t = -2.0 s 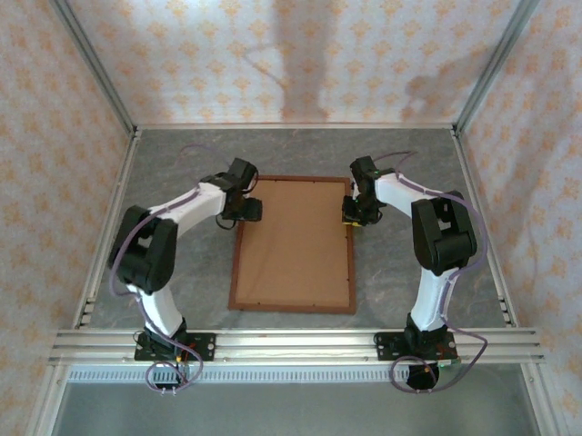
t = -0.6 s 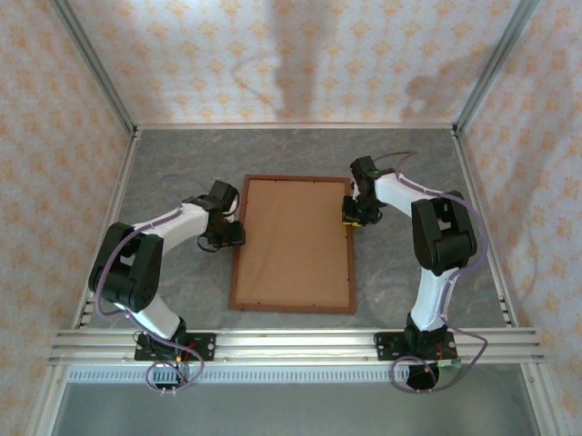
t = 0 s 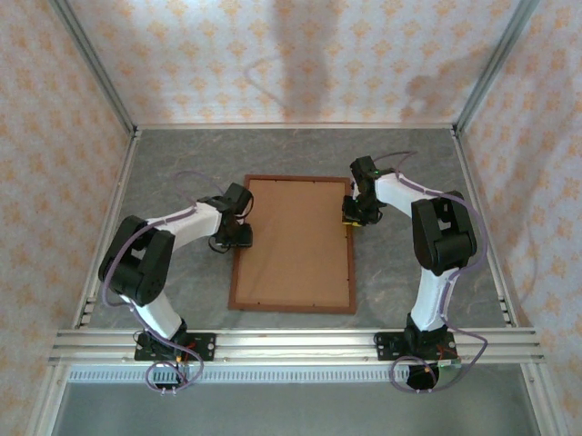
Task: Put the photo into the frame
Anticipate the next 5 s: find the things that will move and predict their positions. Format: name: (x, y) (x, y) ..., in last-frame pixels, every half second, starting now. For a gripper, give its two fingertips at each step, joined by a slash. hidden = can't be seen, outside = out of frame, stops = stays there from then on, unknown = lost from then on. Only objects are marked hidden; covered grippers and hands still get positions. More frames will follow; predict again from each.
wooden picture frame with photo: (295, 242) (295, 242) (295, 242) (295, 242) (295, 242) (295, 242) (295, 242) (288, 241) (280, 240) stops
robot's left gripper: (237, 244)/(247, 244) (232, 243)/(250, 243) (222, 274)/(234, 273) (225, 279)/(234, 278) (229, 281)/(238, 280) (234, 282)/(243, 281) (230, 273)/(247, 273) (264, 239)/(285, 242) (293, 241)/(311, 251) (318, 284)/(322, 308) (320, 292)/(319, 310)
robot's right gripper: (347, 223)/(351, 224) (347, 223)/(351, 224) (347, 223)/(351, 223) (347, 223)/(351, 223) (347, 223)/(351, 223) (347, 223)/(351, 223) (347, 222)/(350, 223) (337, 217)/(344, 221) (343, 209)/(357, 215) (351, 215)/(368, 222) (351, 218)/(368, 224)

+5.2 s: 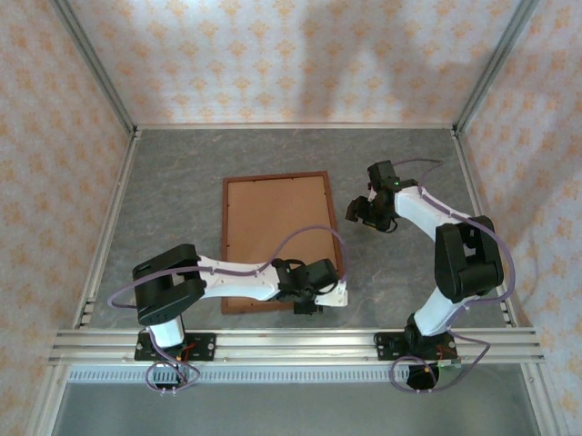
wooden picture frame with photo: (280, 240) (277, 230) (275, 226) (274, 223) (272, 218) (271, 213) (270, 197) (270, 172) (270, 148) (271, 155) (273, 170)
robot's left gripper: (319, 293)/(319, 306) (319, 289)/(319, 290) (320, 281)/(321, 281) (318, 276)/(319, 281) (312, 261)/(316, 288) (302, 246)/(304, 266) (301, 245)/(301, 251) (289, 178)/(294, 182) (252, 109)/(259, 110) (200, 113)/(204, 110) (192, 143)/(194, 138)
robot's right gripper: (351, 219)/(369, 225) (344, 238)/(361, 246) (331, 259)/(344, 266) (334, 259)/(339, 262) (333, 253)/(336, 255) (331, 250)/(334, 252) (328, 230)/(339, 238) (372, 145)/(386, 157) (378, 147)/(394, 157) (372, 151)/(388, 162) (365, 157)/(382, 167)

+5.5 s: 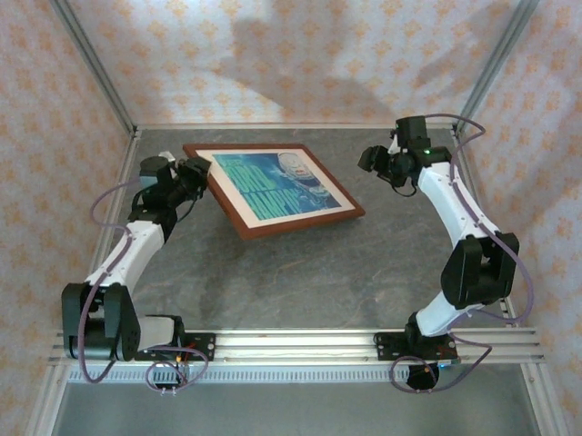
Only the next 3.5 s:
wooden picture frame with photo: (275, 185) (280, 190) (286, 196) (291, 200) (294, 208) (298, 218) stops
robot's left gripper: (210, 166)/(211, 162) (221, 178)/(221, 173) (224, 202)/(227, 189) (219, 209)/(230, 188) (224, 207)/(241, 188) (222, 194)/(246, 180) (165, 204)/(197, 195) (170, 212)/(202, 207)
robot's right gripper: (363, 164)/(381, 174) (362, 171)/(380, 180) (362, 172)/(380, 181) (352, 176)/(376, 186) (353, 196)/(375, 206) (372, 215)/(399, 226) (398, 199)/(429, 209) (397, 205)/(428, 213)

